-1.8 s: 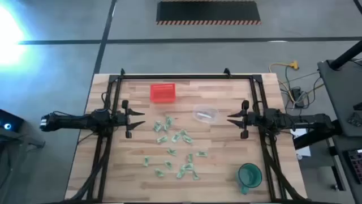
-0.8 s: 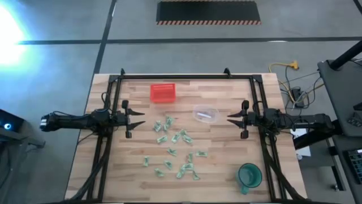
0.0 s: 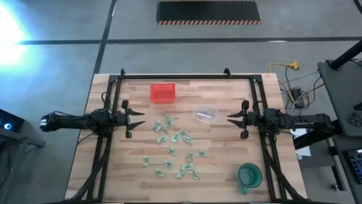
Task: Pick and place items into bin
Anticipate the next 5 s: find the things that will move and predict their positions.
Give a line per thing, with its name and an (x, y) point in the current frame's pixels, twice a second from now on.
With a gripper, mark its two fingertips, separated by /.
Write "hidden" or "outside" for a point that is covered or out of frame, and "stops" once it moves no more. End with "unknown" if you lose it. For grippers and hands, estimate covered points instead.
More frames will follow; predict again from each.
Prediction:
robot's left gripper: (145, 115)/(146, 121) (145, 115)/(146, 121) (145, 115)/(146, 121) (145, 115)/(146, 121) (144, 112)/(144, 118) (144, 109)/(144, 114) (149, 118)/(149, 123) (159, 126)/(159, 131) (157, 124)/(156, 130) (156, 125)/(156, 130) (157, 127)/(157, 127)

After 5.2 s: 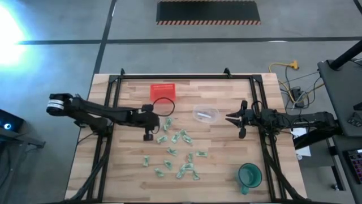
green wrapped candy: hidden hidden (160, 124) (160, 124) (160, 124) (160, 124) hidden hidden hidden hidden (162, 98)
robot's left gripper: (158, 123)/(158, 123) (157, 98)/(157, 98) (156, 88)/(157, 89) (158, 85)/(160, 91) (159, 107)/(160, 113) (157, 120)/(157, 126) (159, 120)/(159, 126) (160, 123)/(160, 123) (159, 100)/(159, 100) (157, 90)/(158, 91) (158, 91)/(160, 96)
robot's right gripper: (225, 118)/(226, 116) (225, 118)/(226, 116) (226, 117)/(226, 115) (225, 124)/(225, 121) (221, 131)/(220, 129) (210, 142)/(210, 139) (205, 146)/(204, 144) (206, 146)/(205, 144) (206, 146)/(205, 144) (205, 146)/(205, 144) (206, 151)/(205, 148)

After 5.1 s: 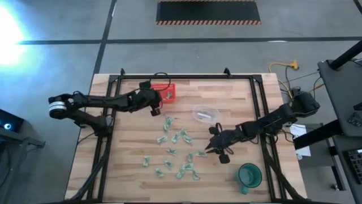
green wrapped candy: (202, 154) (202, 154) (202, 153) (204, 144) (208, 118) hidden hidden hidden (209, 114) stops
robot's left gripper: (159, 92)/(161, 97) (160, 96)/(162, 101) (158, 99)/(160, 104) (158, 100)/(160, 105) (161, 106)/(162, 112) (162, 115)/(163, 121) (162, 116)/(163, 122) (166, 122)/(166, 127) (167, 127)/(166, 131) (166, 129)/(165, 129) (166, 126)/(166, 126)
robot's right gripper: (206, 152)/(205, 150) (203, 157)/(201, 151) (203, 154)/(202, 151) (201, 149)/(201, 149) (209, 114)/(209, 114) (209, 113)/(209, 113) (208, 114)/(209, 110) (207, 116)/(208, 111) (210, 120)/(210, 116) stops

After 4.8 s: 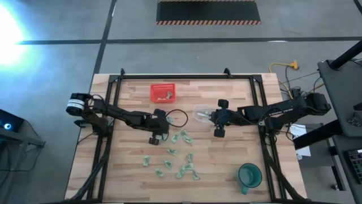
robot's left gripper: (165, 128)/(165, 128) (169, 122)/(169, 122) (161, 94)/(161, 94) (159, 90)/(159, 92) (162, 99)/(163, 103) (164, 113)/(164, 118) stops
robot's right gripper: (209, 119)/(210, 116) (209, 119)/(210, 116) (208, 118)/(208, 116) (208, 118)/(208, 116) (202, 131)/(202, 129) (193, 141)/(192, 137) (189, 145)/(188, 138) (190, 145)/(189, 139) (189, 145)/(188, 140) (189, 142)/(189, 139) (188, 140)/(188, 140)

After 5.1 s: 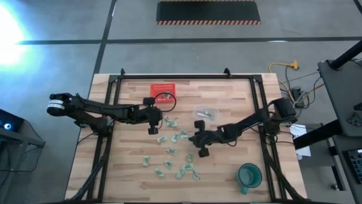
green wrapped candy: (187, 137) (201, 113) (204, 114) (205, 115) stops
green wrapped candy: (167, 120) (167, 120) (167, 120) hidden hidden hidden hidden hidden hidden hidden (162, 96)
robot's left gripper: (162, 112)/(162, 117) (162, 112)/(162, 117) (163, 112)/(164, 117) (166, 117)/(166, 122) (166, 115)/(165, 119) (167, 115)/(166, 119) (165, 117)/(165, 119) (164, 107)/(164, 108) (159, 90)/(159, 91) (157, 88)/(158, 92) (155, 98)/(157, 103)
robot's right gripper: (189, 138)/(189, 138) (203, 116)/(203, 116) (206, 116)/(207, 115) (206, 115)/(207, 110) (207, 120)/(208, 116) (207, 120)/(207, 117) (207, 120)/(207, 117) (207, 120)/(207, 117) (207, 120)/(207, 117) (202, 125)/(203, 123) (190, 136)/(190, 131)

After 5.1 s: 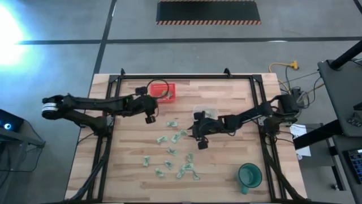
green wrapped candy: (183, 133) (183, 133) (183, 133) (183, 133) (185, 129) (192, 123) (200, 117) (209, 111) (208, 112) stops
robot's left gripper: (155, 100)/(157, 105) (152, 106)/(153, 111) (153, 109)/(154, 114) (153, 109)/(154, 114) (152, 109)/(154, 114) (153, 109)/(154, 114) (154, 109)/(155, 114) (154, 109)/(155, 114) (154, 109)/(155, 114) (162, 123)/(162, 128) (169, 123)/(169, 128)
robot's right gripper: (188, 135)/(187, 130) (185, 136)/(184, 130) (186, 135)/(186, 131) (186, 133)/(186, 133) (185, 131)/(185, 131) (202, 118)/(202, 118) (213, 113)/(213, 113) (212, 113)/(212, 113) (210, 114)/(211, 112) (207, 116)/(209, 111) (207, 117)/(207, 114)

